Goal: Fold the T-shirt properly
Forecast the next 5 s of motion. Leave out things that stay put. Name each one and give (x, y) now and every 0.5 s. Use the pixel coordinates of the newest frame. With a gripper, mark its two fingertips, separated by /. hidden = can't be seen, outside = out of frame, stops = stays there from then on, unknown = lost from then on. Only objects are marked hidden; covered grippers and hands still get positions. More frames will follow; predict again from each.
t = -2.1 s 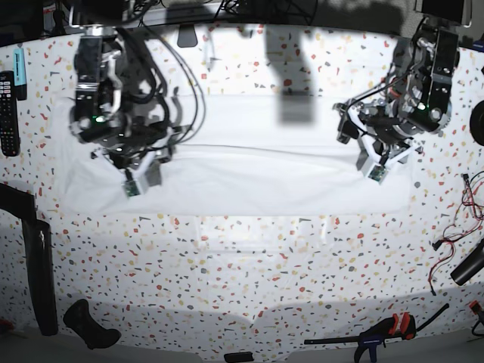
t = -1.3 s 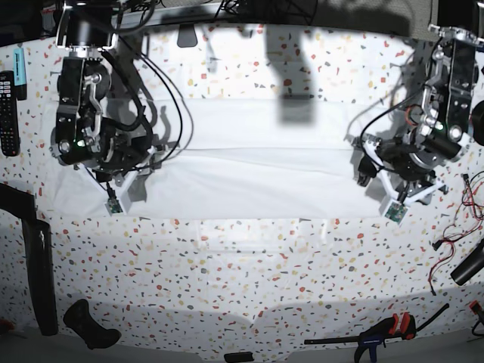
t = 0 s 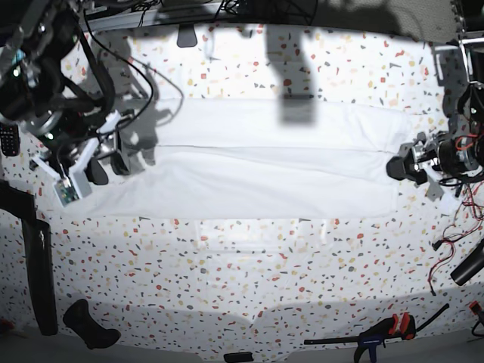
white T-shirt: (229, 160) (229, 160) (229, 160) (230, 160) (240, 161) (280, 166) (277, 170) (258, 167) (242, 165) stops
robot's left gripper: (402, 166)/(386, 168) (394, 159)/(380, 160) (378, 163)/(365, 164) (383, 164)/(370, 165) (384, 165)/(382, 165) (438, 191)/(435, 190) (426, 213)/(423, 211) (370, 202)/(366, 201) (311, 190)/(307, 189) (304, 189)/(300, 187) (291, 188)/(271, 179)
robot's right gripper: (128, 188)/(109, 198) (119, 182)/(99, 193) (119, 182)/(99, 193) (119, 182)/(99, 193) (119, 182)/(99, 193) (119, 182)/(99, 193) (119, 182)/(98, 193) (126, 182)/(106, 194) stops

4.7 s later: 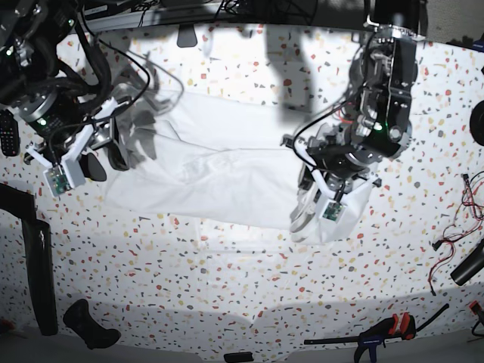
robot's left gripper: (302, 186)/(297, 183) (302, 205)/(282, 194) (305, 231)/(284, 221) (295, 213)/(277, 205) (293, 212)/(276, 205) (294, 212)/(276, 205) (294, 212)/(276, 205) (294, 212)/(276, 204) (294, 212)/(276, 205) (286, 206)/(268, 196) (284, 230)/(265, 217)
robot's right gripper: (127, 182)/(106, 194) (127, 182)/(106, 194) (128, 182)/(107, 194) (110, 179)/(91, 186) (118, 197)/(101, 202) (126, 196)/(92, 207) (102, 170)/(79, 165) (114, 154)/(100, 148) (147, 178)/(128, 173) (153, 181)/(136, 177) (155, 182)/(137, 177)

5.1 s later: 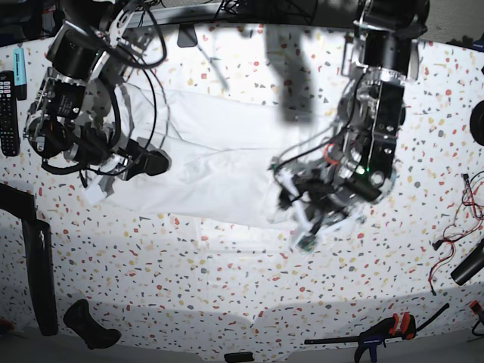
white T-shirt: (239, 164) (240, 163) (251, 175) (263, 187) (267, 198) (213, 201) (189, 217) (216, 214) (244, 210) (256, 204) (262, 192)
robot's left gripper: (299, 215)/(280, 203) (320, 181)/(302, 171) (309, 174)/(290, 163) (303, 174)/(284, 164) (337, 207)/(316, 195) (372, 178)/(351, 169) (336, 175)/(316, 165) (330, 168)/(311, 159) (315, 175)/(295, 165) stops
robot's right gripper: (155, 182)/(137, 177) (145, 171)/(143, 171) (149, 206)/(147, 206) (224, 248)/(223, 248) (206, 256)/(203, 256) (133, 253)/(131, 253) (108, 280)/(106, 281) (163, 283)/(161, 283) (230, 283)/(228, 284) (261, 250)/(258, 251) (279, 225)/(273, 227)

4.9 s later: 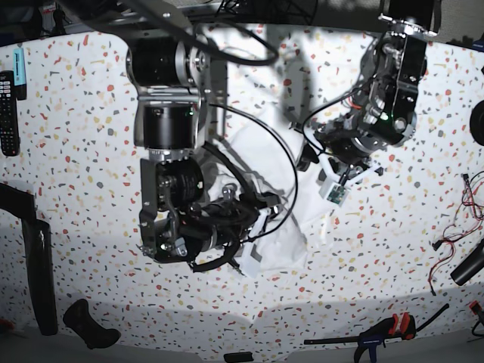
white T-shirt: (262, 193) (262, 190) (268, 191) (271, 190) (273, 191) (274, 192) stops
robot's left gripper: (315, 175)/(295, 165) (315, 175)/(295, 165) (315, 175)/(296, 164) (320, 173)/(301, 162) (325, 177)/(307, 166) (319, 183)/(300, 171) (365, 211)/(344, 199) (333, 226)/(310, 214) (358, 198)/(340, 189) (339, 216)/(317, 206) (262, 132)/(244, 115)
robot's right gripper: (274, 225)/(272, 225) (315, 237)/(300, 242) (329, 208)/(313, 218) (335, 284)/(319, 300) (222, 301)/(202, 308) (222, 241)/(204, 250) (224, 211)/(208, 220) (224, 211)/(208, 220) (230, 210)/(214, 219) (246, 293)/(228, 302) (278, 297)/(258, 306)

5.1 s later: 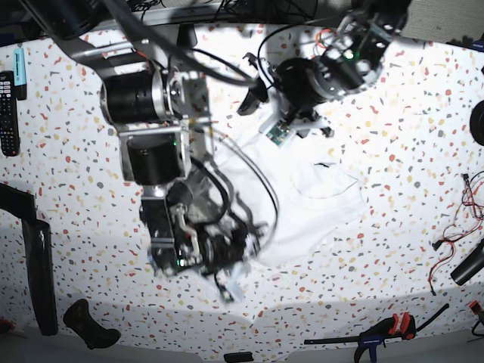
white T-shirt: (277, 191) (275, 194) (270, 213) (276, 220) (280, 224) (285, 218) (293, 209) (293, 203) stops
robot's left gripper: (258, 127)/(241, 111) (269, 146)/(252, 132) (315, 172)/(298, 159) (342, 182)/(325, 170) (340, 181)/(323, 170) (343, 183)/(326, 171) (351, 187)/(336, 174) (361, 202)/(346, 189) (379, 236)/(359, 226) (396, 188)/(375, 182) (417, 121)/(394, 113)
robot's right gripper: (271, 269)/(252, 278) (261, 242)/(244, 249) (218, 204)/(203, 209) (215, 243)/(199, 252) (195, 274)/(177, 283) (231, 228)/(215, 236) (257, 172)/(243, 181) (279, 139)/(265, 153) (244, 182)/(227, 196) (184, 167)/(165, 175) (146, 87)/(125, 99)

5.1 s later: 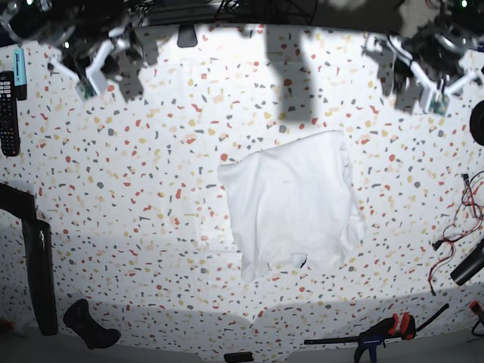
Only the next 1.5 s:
robot's left gripper: (415, 98)/(393, 90) (416, 22)/(400, 15) outside outside
robot's right gripper: (141, 68)/(119, 81) outside/(126, 4) outside outside

